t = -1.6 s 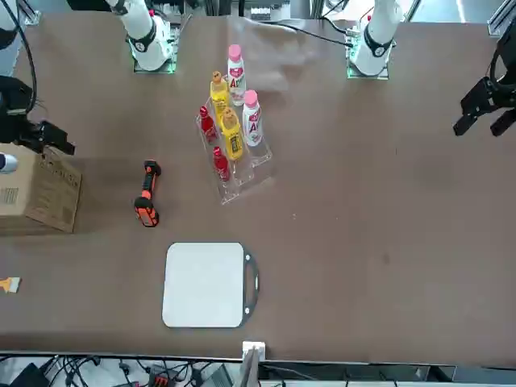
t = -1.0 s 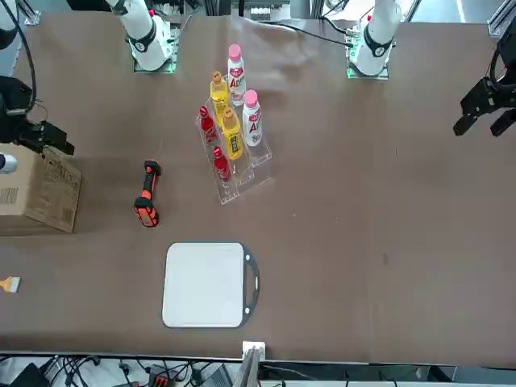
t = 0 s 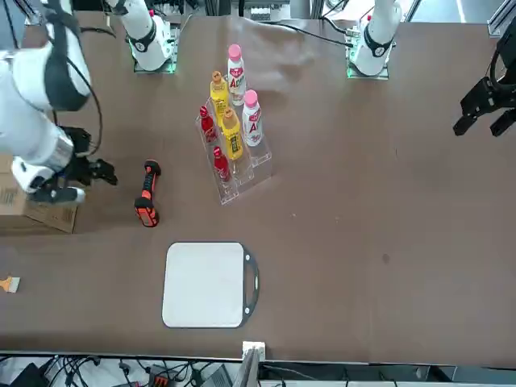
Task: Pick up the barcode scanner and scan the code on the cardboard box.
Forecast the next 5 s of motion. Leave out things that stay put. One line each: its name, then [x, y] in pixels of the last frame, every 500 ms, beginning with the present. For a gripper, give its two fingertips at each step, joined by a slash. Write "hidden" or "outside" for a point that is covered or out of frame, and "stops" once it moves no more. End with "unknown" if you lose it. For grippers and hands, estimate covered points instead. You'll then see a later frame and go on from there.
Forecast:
orange and black barcode scanner: [148, 196] [148, 196] [148, 196] [148, 196] [148, 196] [148, 196] [138, 196] [95, 186] [51, 175] [8, 165] [7, 168]
left gripper: [115, 182]/[87, 183] [130, 185]/[105, 185] [145, 188]/[123, 187] [160, 190]/[140, 189] [157, 190]/[142, 189] [155, 190]/[145, 189] [146, 185]/[135, 185] [104, 178]/[91, 178] [62, 170]/[46, 170] [19, 162]/[2, 162] [19, 166]/[2, 166]

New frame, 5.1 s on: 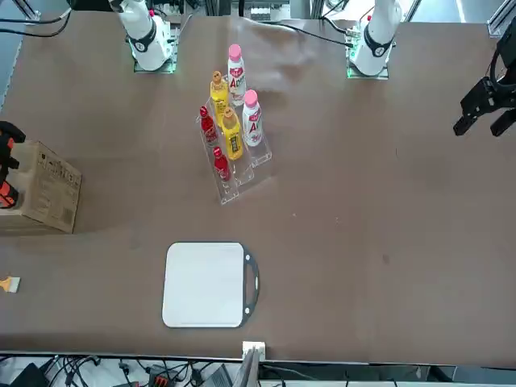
orange and black barcode scanner: [6, 168] [5, 164] [4, 163] [3, 162] [5, 163] [41, 177] [95, 196] [129, 200] [146, 201] [150, 203] [150, 204]
left gripper: [18, 166]/[1, 166] [17, 162]/[0, 162] [16, 161]/[0, 161] [16, 160]/[0, 160] [17, 160]/[1, 160] [55, 174]/[38, 174] [108, 193]/[93, 191] [139, 196]/[127, 194] [154, 196]/[143, 195] [158, 198]/[146, 197] [155, 196]/[135, 195]

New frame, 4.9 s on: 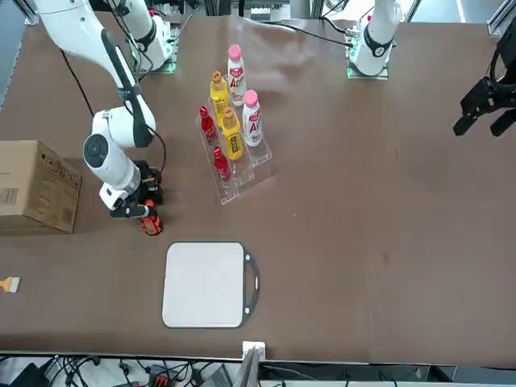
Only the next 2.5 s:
left gripper: [161, 199]/[143, 198] [136, 187]/[112, 186] [113, 175]/[84, 174] [97, 168]/[66, 166] [80, 160]/[48, 157] [81, 160]/[50, 159]

